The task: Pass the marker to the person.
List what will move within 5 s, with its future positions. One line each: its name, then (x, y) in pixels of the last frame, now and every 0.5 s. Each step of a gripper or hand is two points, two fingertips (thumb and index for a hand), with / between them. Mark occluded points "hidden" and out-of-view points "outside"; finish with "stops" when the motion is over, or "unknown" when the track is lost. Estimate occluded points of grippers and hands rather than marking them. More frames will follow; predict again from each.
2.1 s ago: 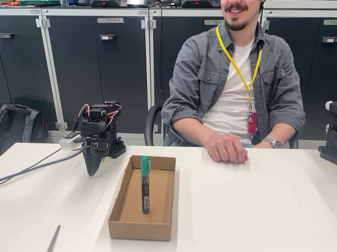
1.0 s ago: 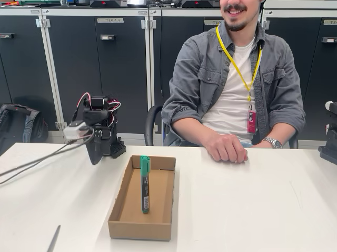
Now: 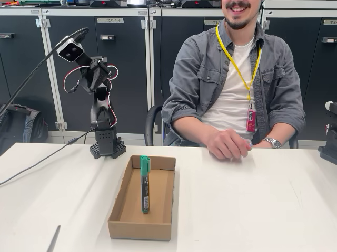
green-capped marker: (145, 185) (145, 185) (145, 185) (145, 185) (145, 185) (145, 185) (145, 185) (145, 185) (145, 185) (146, 185) (153, 191)
hand on the left: (251, 148)/(245, 156) (246, 111)/(255, 120) (220, 119)/(258, 122) (210, 124)/(263, 129) (212, 95)/(275, 107) (215, 97)/(278, 109) (214, 99)/(277, 111) (214, 99)/(277, 112) (214, 101)/(277, 115) (213, 104)/(275, 117) (214, 105)/(275, 120)
gripper: (95, 90)/(95, 90) (111, 96)/(111, 96) (123, 126)/(123, 126) (127, 152)/(127, 152) (134, 158)/(134, 158) (136, 153)/(137, 153) (127, 156)/(128, 156) (125, 163)/(126, 163) (128, 171)/(138, 170) (132, 177)/(144, 176) (136, 183)/(150, 181)

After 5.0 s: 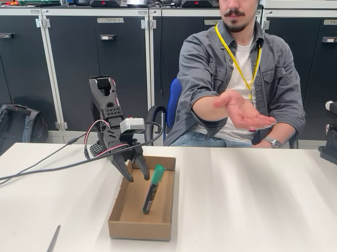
green-capped marker: (153, 189) (152, 215) (152, 217) (152, 217) (151, 217) (149, 218) (146, 219) (137, 209) (155, 170) (164, 98) (160, 73)
hand on the left: (214, 105)/(275, 120) (214, 104)/(275, 120) (214, 104)/(275, 121) (215, 106)/(275, 124) (217, 108)/(276, 126) (217, 108)/(275, 127) (216, 109)/(274, 128) (217, 110)/(275, 130) (214, 110)/(272, 129) (210, 110)/(270, 127) (208, 109)/(267, 125)
gripper: (136, 182)/(149, 180) (112, 216)/(125, 214) (134, 216)/(151, 211) (140, 214)/(155, 210) (136, 217)/(151, 213) (134, 222)/(147, 218) (121, 230)/(130, 228) (131, 226)/(136, 224) (161, 186)/(166, 184) (169, 117)/(173, 115) (176, 93)/(179, 90)

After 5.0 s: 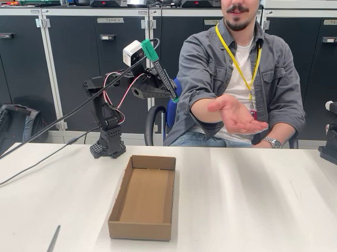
green-capped marker: (160, 71) (164, 98) (175, 104) (186, 107) (198, 110) (193, 119) (192, 121) (194, 120) (203, 113) (202, 103) (194, 109)
hand on the left: (208, 109)/(267, 125) (206, 110)/(265, 126) (202, 117)/(258, 131) (198, 125)/(250, 136) (194, 134)/(243, 142) (188, 130)/(233, 138) (173, 107)/(206, 122) (168, 106)/(203, 123) (165, 114)/(205, 126) (167, 116)/(208, 127) (167, 116)/(208, 125)
gripper: (175, 92)/(179, 89) (173, 122)/(177, 119) (193, 122)/(196, 119) (201, 122)/(203, 120) (197, 127)/(197, 127) (188, 134)/(187, 135) (187, 136)/(187, 137) (189, 134)/(188, 135) (203, 126)/(201, 126) (198, 113)/(196, 113) (185, 120)/(184, 119)

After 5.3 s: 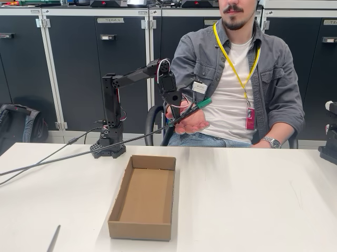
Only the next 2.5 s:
green-capped marker: (190, 112) (190, 118) (192, 125) (198, 138) (205, 151) (209, 159)
hand on the left: (167, 116)/(209, 124) (164, 116)/(208, 125) (165, 119)/(208, 130) (183, 134)/(211, 145) (201, 149)/(215, 161) (212, 158)/(216, 171)
gripper: (181, 123)/(180, 122) (181, 126)/(179, 121) (188, 113)/(186, 109) (205, 98)/(201, 95) (205, 83)/(202, 82) (203, 76)/(201, 76)

